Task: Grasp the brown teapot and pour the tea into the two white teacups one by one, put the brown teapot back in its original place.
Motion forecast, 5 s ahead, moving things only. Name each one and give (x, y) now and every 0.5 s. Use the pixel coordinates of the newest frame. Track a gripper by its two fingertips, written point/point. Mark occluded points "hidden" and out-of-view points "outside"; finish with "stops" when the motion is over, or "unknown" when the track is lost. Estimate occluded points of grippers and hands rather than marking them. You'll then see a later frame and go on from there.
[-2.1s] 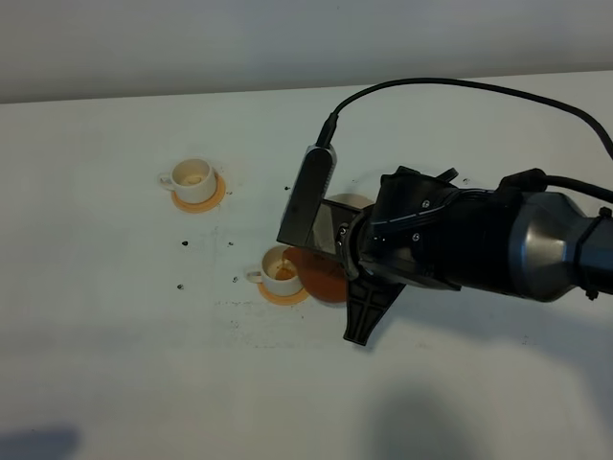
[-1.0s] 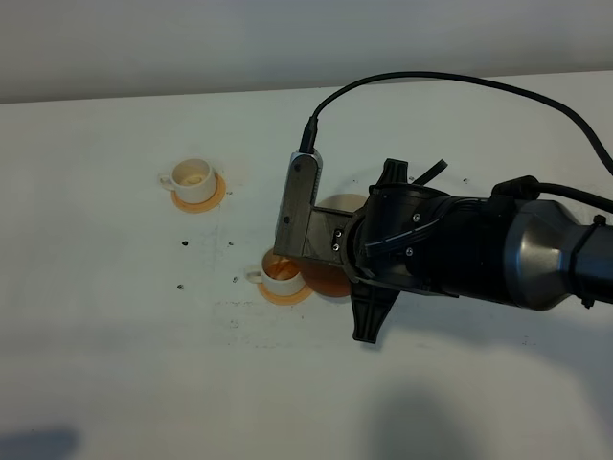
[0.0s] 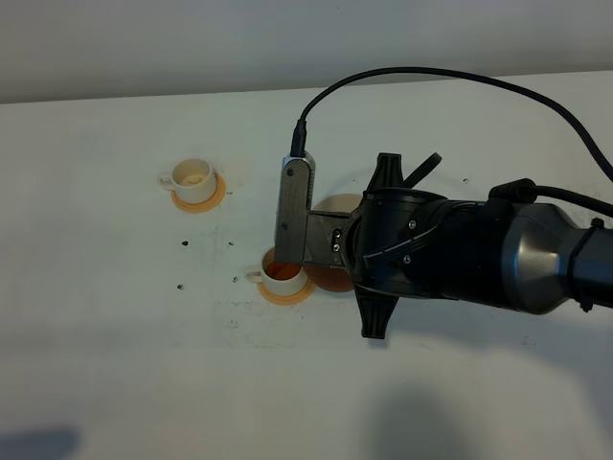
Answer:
brown teapot: (331, 253) (332, 252) (333, 250) (332, 252) (332, 250) (333, 247) (334, 243) (333, 248) (327, 254) (309, 258) (301, 253)
black robot gripper: (368, 264)/(369, 252) (369, 262)/(369, 251) (370, 261)/(370, 249) (368, 263)/(368, 251) (368, 261)/(368, 249) (369, 257)/(369, 246) (370, 254)/(369, 242) (368, 258)/(368, 247) (362, 265)/(363, 253) (342, 273)/(347, 261) (333, 273)/(341, 263)

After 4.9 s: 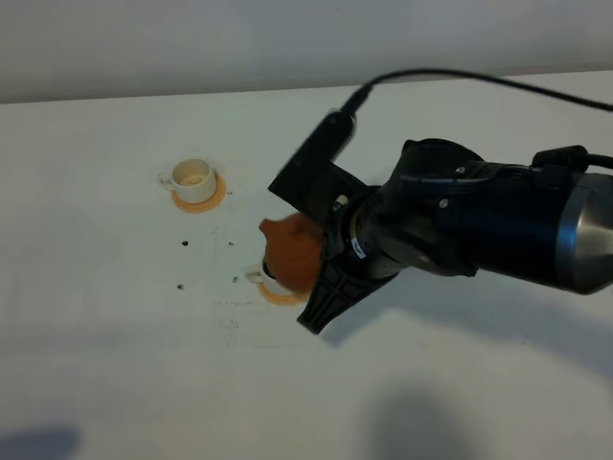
brown teapot: (299, 254) (306, 251) (313, 248) (320, 244) (287, 200) (253, 155) (240, 151) (235, 165) (230, 178) stops
black robot gripper: (331, 274)/(339, 264) (337, 272)/(345, 261) (343, 269)/(352, 259) (349, 267)/(358, 257) (315, 220)/(323, 211) (279, 172)/(286, 164) (266, 168)/(272, 159) (261, 180)/(267, 171) (256, 192)/(261, 182) stops

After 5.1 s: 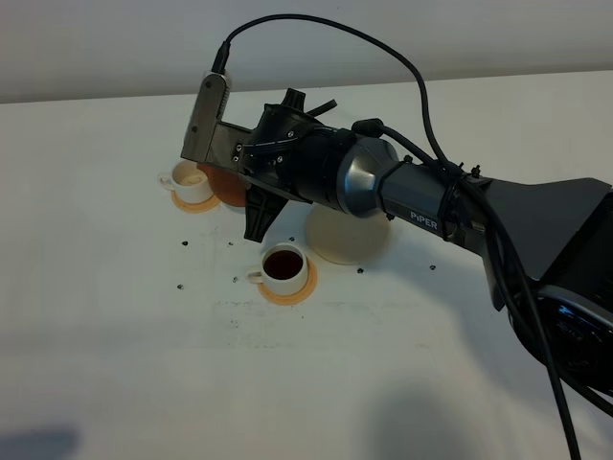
brown teapot: (230, 173) (231, 167) (231, 161) (233, 155) (234, 152) (232, 149) (227, 152) (226, 154) (227, 152) (228, 149) (225, 138)
black robot gripper: (257, 187)/(261, 177) (259, 180)/(262, 170) (260, 174)/(262, 164) (262, 167)/(262, 157) (263, 164)/(263, 154) (263, 161)/(262, 151) (258, 162)/(256, 152) (258, 164)/(256, 154) (258, 161)/(256, 152) (260, 158)/(256, 148) (257, 147)/(253, 137)

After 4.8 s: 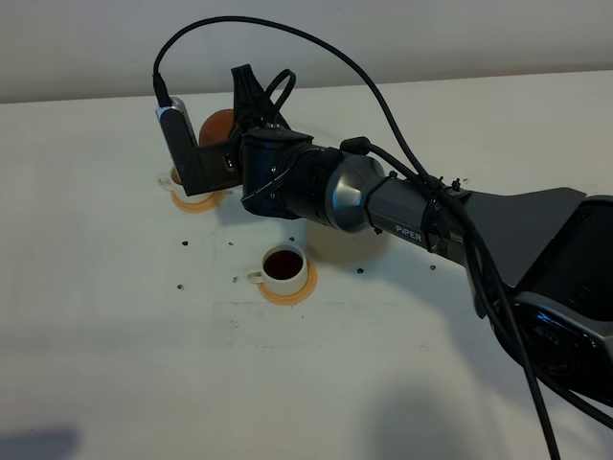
brown teapot: (229, 147) (221, 130) (224, 130) (225, 130) (226, 129) stops
black robot gripper: (261, 155)/(257, 146) (254, 138)/(250, 128) (256, 138)/(252, 128) (257, 137)/(252, 128) (257, 135)/(252, 127) stops

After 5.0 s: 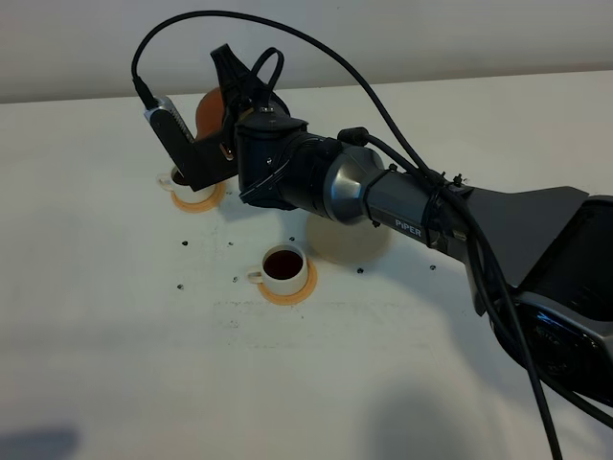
brown teapot: (227, 125) (223, 133) (237, 126) (258, 133) (259, 153) (267, 154) (282, 129) (327, 143) (366, 179) (361, 195) (352, 214)
black robot gripper: (259, 131)/(254, 123) (255, 141)/(252, 132) (265, 140)/(269, 130) (284, 152)/(290, 144) (284, 173)/(291, 165) (291, 175)/(299, 167) (308, 151)/(315, 144) (351, 170)/(360, 162) (387, 209)/(397, 203) (381, 227)/(392, 221) (372, 245)/(382, 240)

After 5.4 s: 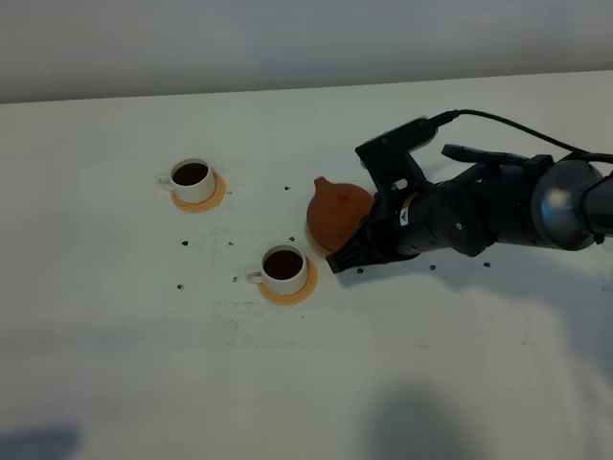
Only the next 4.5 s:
black robot gripper: (362, 250)/(373, 244) (362, 251)/(374, 245) (374, 238)/(389, 230) (426, 181)/(450, 165) outside outside outside outside outside outside

